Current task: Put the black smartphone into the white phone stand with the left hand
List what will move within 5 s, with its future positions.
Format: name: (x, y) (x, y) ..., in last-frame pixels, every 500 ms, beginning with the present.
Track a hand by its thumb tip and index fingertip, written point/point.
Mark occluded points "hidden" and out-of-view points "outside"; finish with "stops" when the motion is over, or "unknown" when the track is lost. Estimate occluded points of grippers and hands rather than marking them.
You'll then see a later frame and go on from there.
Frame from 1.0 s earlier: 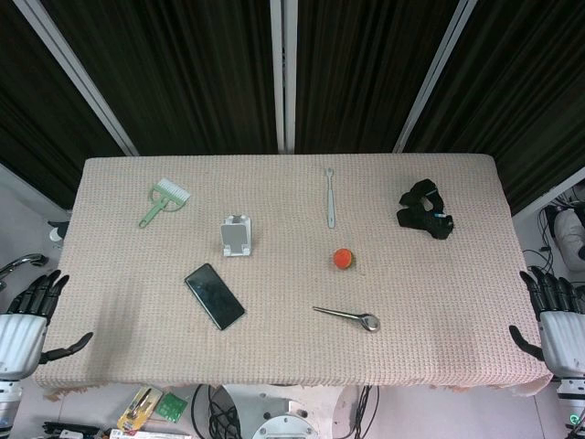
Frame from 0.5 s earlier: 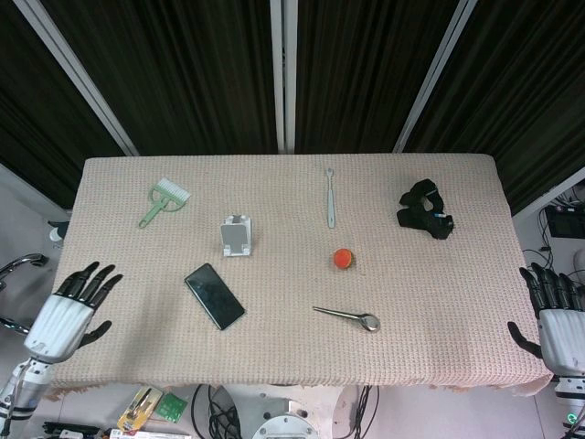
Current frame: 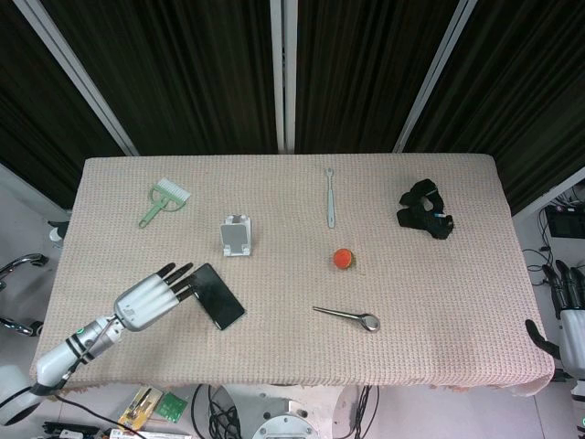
black smartphone: (215, 296) (215, 296) (215, 296) (215, 296) (215, 296) (215, 297) (215, 298) (213, 297) (207, 284) (196, 244) (221, 232)
left robot hand: (180, 300)/(196, 289) (184, 306)/(215, 281) (193, 301)/(227, 280) (199, 301)/(232, 281) (200, 300)/(232, 279) (199, 299)/(230, 279) (198, 299)/(228, 279) (194, 297)/(225, 279) (187, 283)/(219, 267) (178, 244)/(215, 237) (202, 228)/(239, 220)
right robot hand: (527, 320)/(544, 265) (538, 321)/(558, 266) (538, 322)/(558, 268) (537, 322)/(557, 268) (536, 323)/(555, 269) (534, 323)/(551, 268) (534, 324)/(551, 269) (534, 324)/(552, 269) (535, 325)/(554, 270) (536, 322)/(556, 268) (544, 324)/(567, 270)

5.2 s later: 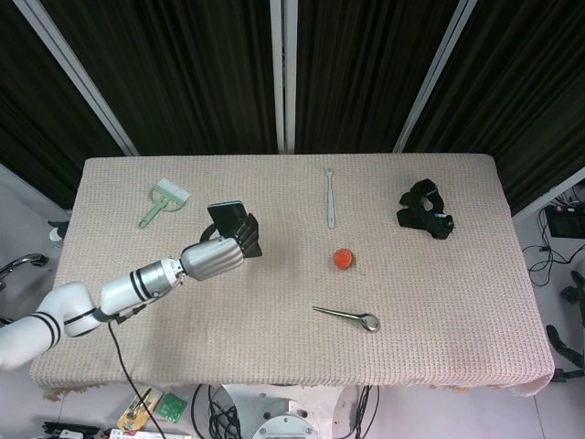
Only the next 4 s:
left robot hand: (216, 225)/(250, 216) (215, 223)/(250, 216) (216, 226)/(250, 220) (217, 221)/(251, 215) (218, 220)/(251, 214) (217, 223)/(250, 218) (217, 227)/(255, 219) (218, 230)/(261, 220) (181, 237)/(205, 212)
right robot hand: (548, 326)/(572, 272) (557, 326)/(583, 273) (560, 327)/(583, 275) (564, 327)/(583, 277) (565, 326)/(583, 279) (568, 327)/(583, 281) (569, 327)/(583, 282) (569, 327)/(583, 282) (560, 320)/(583, 274)

